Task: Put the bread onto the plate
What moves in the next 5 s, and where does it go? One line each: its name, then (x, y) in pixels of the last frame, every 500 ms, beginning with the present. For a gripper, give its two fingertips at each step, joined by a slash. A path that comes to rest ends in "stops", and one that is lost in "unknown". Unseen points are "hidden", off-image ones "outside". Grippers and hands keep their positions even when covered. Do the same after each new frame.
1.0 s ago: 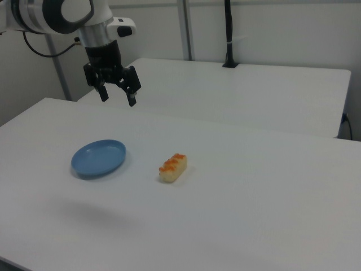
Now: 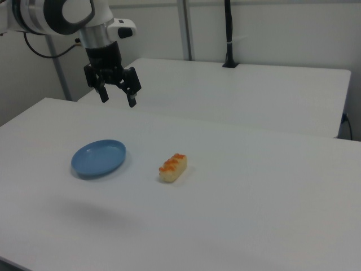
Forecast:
bread roll: (173, 168) (173, 168) (173, 168) (173, 168) (173, 168) (173, 168) (173, 168) (174, 168) (174, 168) (161, 152) (141, 147)
gripper: (132, 106)/(107, 102) (132, 106)/(107, 102) (132, 106)/(107, 102) (132, 106)/(107, 102) (133, 107)/(108, 103) (143, 121)/(119, 116) (167, 152)/(146, 145) (176, 167)/(156, 161) (179, 177)/(165, 172) (166, 161)/(159, 158) (123, 144)/(117, 141)

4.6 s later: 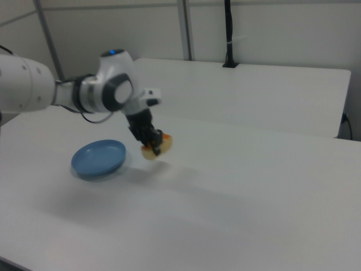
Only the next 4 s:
bread roll: (157, 146) (136, 147) (115, 148) (102, 151) (100, 155) stops
gripper: (157, 154)/(150, 152) (111, 144)/(105, 142) (101, 154)/(96, 151) (102, 158)/(96, 153) (101, 158)/(90, 151) (105, 141)/(94, 133) (113, 116)/(97, 110) (137, 108)/(113, 105) (145, 104)/(119, 102)

